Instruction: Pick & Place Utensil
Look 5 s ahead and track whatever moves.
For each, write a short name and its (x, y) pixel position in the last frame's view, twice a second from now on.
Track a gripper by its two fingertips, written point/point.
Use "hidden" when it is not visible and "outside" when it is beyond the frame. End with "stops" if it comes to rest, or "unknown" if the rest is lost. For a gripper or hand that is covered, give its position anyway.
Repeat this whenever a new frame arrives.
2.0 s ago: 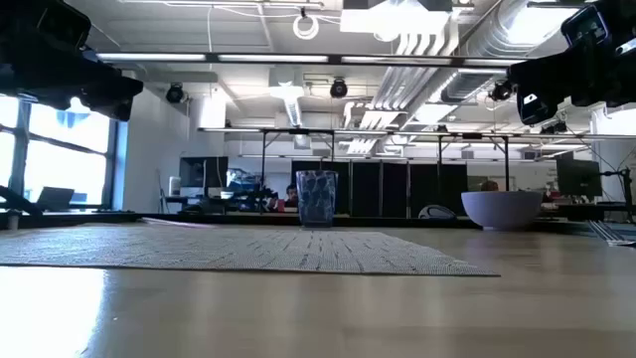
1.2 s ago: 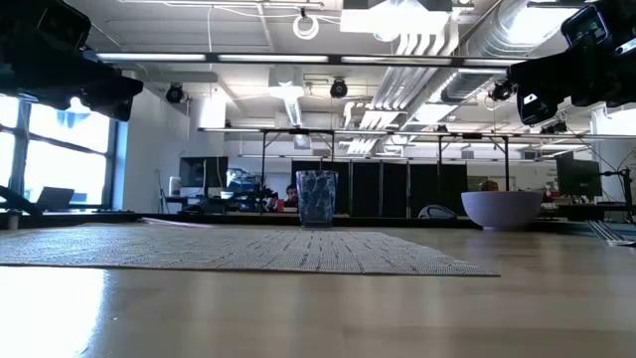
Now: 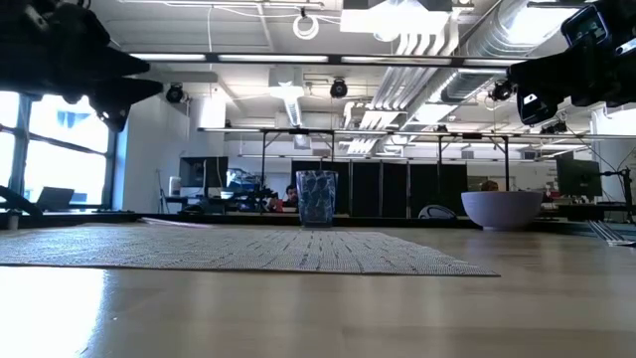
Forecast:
robot's left gripper: (161, 95)/(150, 76) (171, 122)/(174, 110) (183, 124)/(185, 111) (216, 117)/(219, 108) (254, 122)/(269, 113) (271, 133)/(298, 129) (272, 164)/(302, 157) (280, 183)/(304, 182) (282, 181)/(305, 176) (286, 148)/(313, 140) (281, 178)/(313, 174)

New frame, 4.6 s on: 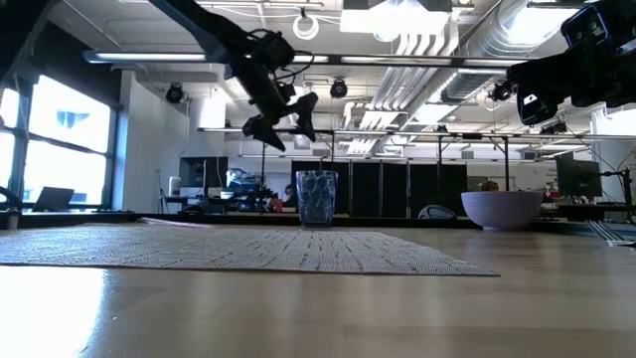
blue patterned glass: (317, 199) (317, 199) (314, 199) (306, 198) (294, 198) (283, 198) (276, 198) stops
robot's left gripper: (287, 153)/(316, 144) (281, 180)/(312, 176) (275, 184)/(301, 182) (262, 183)/(288, 184) (248, 180)/(274, 183) (237, 178)/(262, 182) (237, 141)/(261, 141) (244, 115)/(266, 116) (225, 168)/(247, 171) (229, 192)/(251, 194) (232, 188)/(261, 190)

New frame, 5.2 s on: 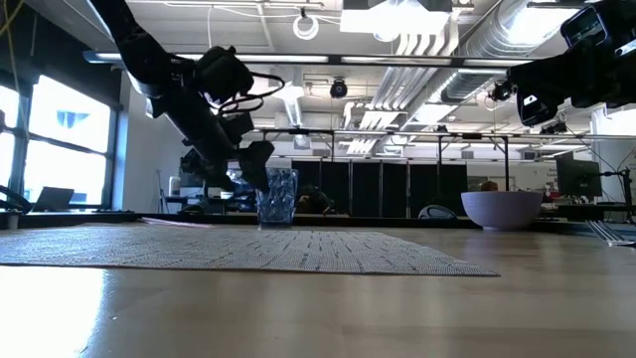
blue patterned glass: (276, 198) (279, 198) (283, 198) (286, 198) (289, 198) (291, 198) (293, 194) (303, 173) (320, 148) (339, 162) (352, 178)
robot's left gripper: (239, 188)/(269, 189) (259, 203)/(285, 202) (265, 211)/(290, 211) (266, 208)/(290, 209) (278, 208)/(303, 207) (280, 207)/(307, 205) (282, 205)/(307, 205) (287, 188)/(312, 188) (318, 166)/(333, 156) (342, 183)/(363, 180) (344, 200)/(366, 198)

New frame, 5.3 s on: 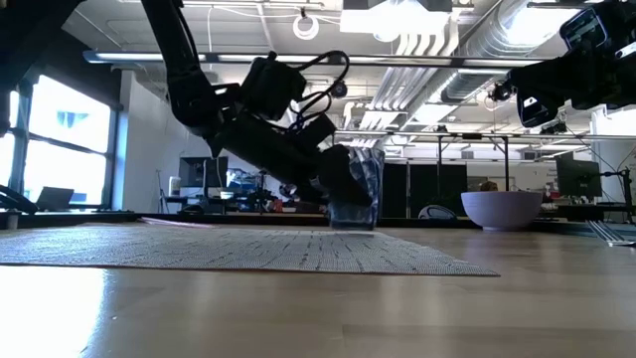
robot's left gripper: (345, 205)/(367, 204) (334, 213)/(360, 213) (322, 215)/(347, 219) (306, 215)/(331, 222) (286, 179)/(311, 188) (246, 168)/(278, 171) (200, 152)/(228, 157) (192, 134)/(203, 134) (192, 152)/(195, 151) (190, 162)/(193, 161) (184, 170)/(186, 169)
robot's right gripper: (509, 75)/(509, 75) (509, 75)/(509, 75) (509, 75)/(509, 75) (509, 75)/(508, 76) (509, 75)/(508, 76) (509, 75)/(508, 76) (509, 75)/(509, 75) (509, 56)/(509, 56) (475, 78)/(475, 78) (459, 129)/(461, 129) (446, 158)/(458, 156)

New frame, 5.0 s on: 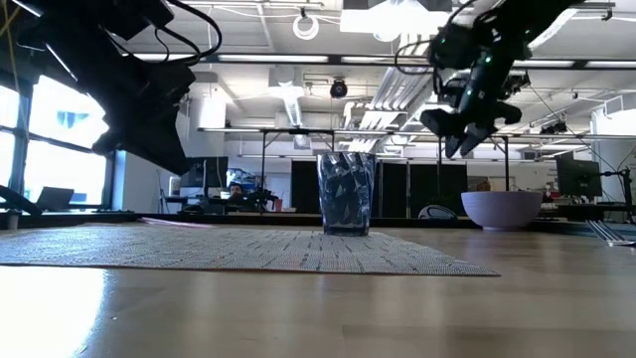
lavender bowl: (502, 210) (502, 210) (503, 210) (506, 210) (508, 210) (507, 210) (506, 209) (499, 208) (504, 195) (496, 177) (458, 159)
robot's left gripper: (184, 170)/(186, 169) (183, 170)/(186, 169) (182, 171)/(185, 169) (183, 171)/(185, 169) (183, 171)/(185, 169) (183, 171)/(185, 169) (183, 171)/(185, 169) (183, 171)/(185, 169) (182, 171)/(185, 169) (183, 171)/(185, 169) (180, 134)/(181, 131)
robot's right gripper: (446, 158)/(458, 156) (461, 189)/(473, 187) (468, 202)/(480, 200) (470, 203)/(480, 201) (475, 203)/(475, 203) (473, 205)/(474, 205) (472, 208)/(473, 208) (467, 200)/(468, 200) (476, 192)/(476, 192) (485, 162)/(485, 162) (442, 127)/(442, 127)

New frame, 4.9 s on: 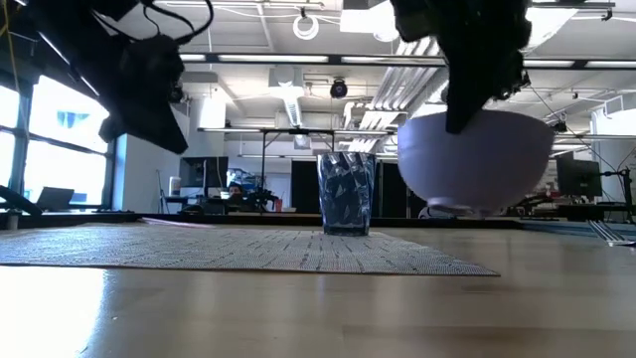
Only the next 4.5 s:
lavender bowl: (475, 161) (392, 150) (204, 119) (198, 148) (194, 175) (196, 193) (190, 198) stops
robot's left gripper: (182, 148)/(184, 145) (166, 108)/(167, 105) (160, 110)/(162, 107) (163, 110)/(164, 107) (161, 110)/(163, 107) (158, 111)/(158, 108) (157, 111)/(158, 108) (151, 112)/(152, 108) (151, 111)/(152, 108) (159, 98)/(160, 95)
robot's right gripper: (450, 136)/(450, 137) (414, 106)/(413, 107) (216, 91)/(216, 91) (199, 135)/(198, 135) (209, 174)/(209, 174) (205, 174)/(204, 173) (180, 137)/(179, 132) (330, 76)/(322, 83) (548, 152)/(542, 143) outside

